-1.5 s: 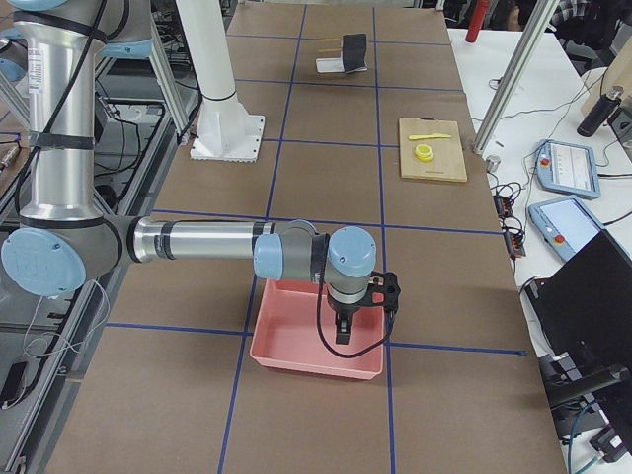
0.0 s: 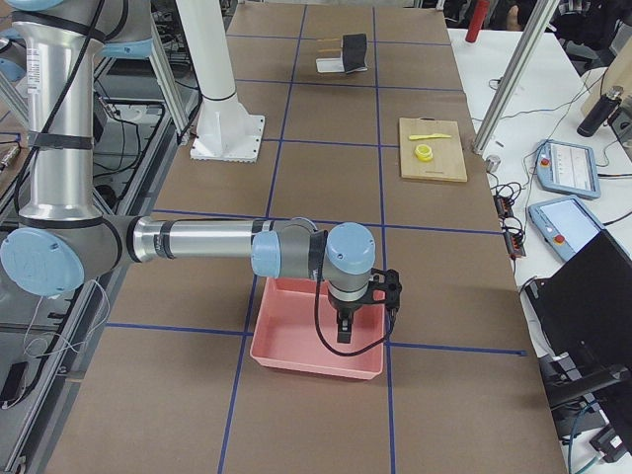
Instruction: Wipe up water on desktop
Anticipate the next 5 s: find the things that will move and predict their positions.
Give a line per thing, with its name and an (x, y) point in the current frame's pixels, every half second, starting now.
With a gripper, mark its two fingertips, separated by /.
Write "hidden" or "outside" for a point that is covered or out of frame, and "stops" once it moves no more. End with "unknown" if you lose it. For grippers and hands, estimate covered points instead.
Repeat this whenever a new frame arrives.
dark grey cloth: (354, 53) (354, 53) (354, 53) (354, 53) (354, 53) (354, 53) (354, 53) (354, 52) (355, 50) (358, 43) (361, 37)
robot's left gripper: outside outside outside outside outside (357, 13)/(362, 18) (352, 29)/(356, 35) (351, 34)/(354, 40) (353, 38)/(353, 39) (353, 33)/(353, 34) (359, 22)/(359, 22)
robot's right gripper: (346, 298)/(344, 334) (345, 300)/(343, 336) (344, 299)/(342, 335) (345, 299)/(344, 336) (343, 303)/(342, 339) (344, 302)/(342, 338) (346, 297)/(345, 333) (349, 294)/(348, 330) (350, 291)/(349, 327) (350, 289)/(350, 324) (367, 252)/(370, 286)

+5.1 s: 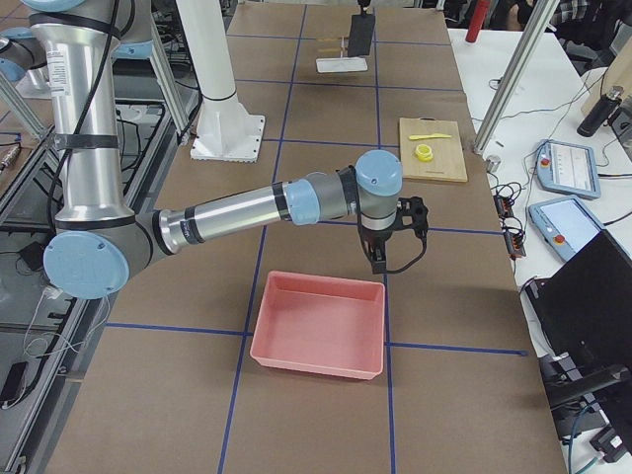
dark grey cloth: (361, 36) (366, 48) (371, 61) (372, 75) (364, 95) (355, 115) (351, 115) (354, 123) (362, 134) (369, 145) (376, 192)
robot's left gripper: (362, 20)/(362, 20) (378, 19)/(378, 19) (379, 38)/(379, 38) (374, 62)/(374, 62) (366, 82)/(366, 82) (357, 96)/(358, 96) (355, 99)/(355, 99) (354, 100)/(355, 100) (356, 96)/(362, 97) (356, 75)/(375, 78) (359, 61)/(376, 65)
robot's right gripper: (371, 237)/(376, 269) (374, 189)/(387, 217) (372, 151)/(389, 173) (360, 122)/(378, 139) (339, 112)/(356, 127) (333, 111)/(350, 126) (335, 112)/(346, 123) (340, 117)/(341, 118) (344, 119)/(344, 119) (366, 132)/(366, 133) (383, 184)/(383, 184)

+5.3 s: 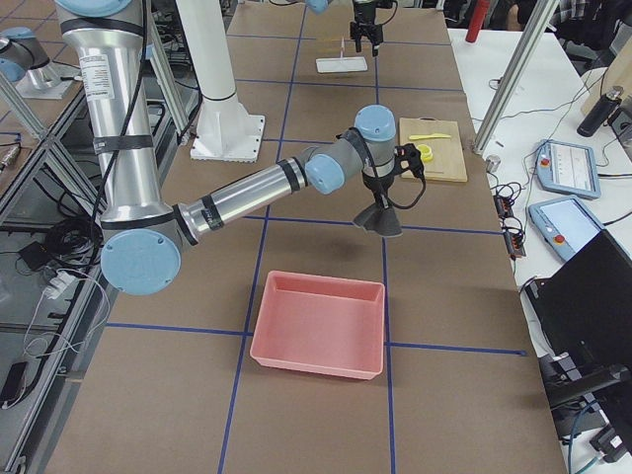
dark grey cloth: (379, 219) (361, 220) (344, 219) (332, 196) (335, 193) (338, 191) (350, 203) (367, 224) (364, 228) (345, 212) (332, 204)
robot's left gripper: (359, 56)/(374, 59) (357, 49)/(370, 54) (359, 43)/(371, 48) (363, 29)/(374, 36) (368, 11)/(377, 19) stops
robot's right gripper: (380, 204)/(380, 205) (355, 216)/(355, 217) (340, 204)/(341, 205) (328, 182)/(328, 182) (317, 164)/(317, 164) (330, 170)/(330, 171) (359, 194)/(359, 194) (384, 221)/(384, 222) (371, 219)/(371, 219) (332, 196)/(332, 196) (296, 173)/(296, 173)

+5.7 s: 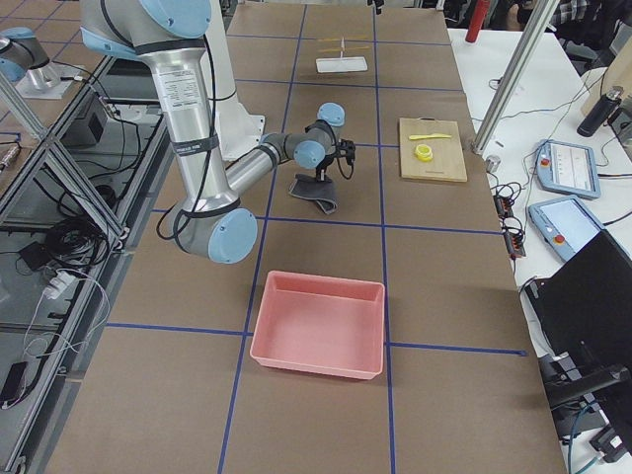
dark grey cloth: (315, 193) (341, 193) (367, 194) (380, 210) (353, 272) (342, 295) (331, 317) (327, 326) stops
robot's left gripper: (369, 9)/(377, 17) (369, 9)/(377, 17) (369, 9)/(377, 17) (370, 8)/(377, 16) (370, 7)/(377, 16) (370, 7)/(377, 15) (370, 7)/(377, 15) outside/(376, 2) outside outside outside
robot's right gripper: (316, 180)/(316, 180) (350, 193)/(350, 193) (377, 175)/(377, 176) (385, 188)/(385, 188) (350, 254)/(350, 255) (329, 285)/(329, 286) (324, 281)/(324, 302) (326, 284)/(325, 318) (324, 281)/(321, 315) (319, 285)/(315, 319) (317, 289)/(313, 323)

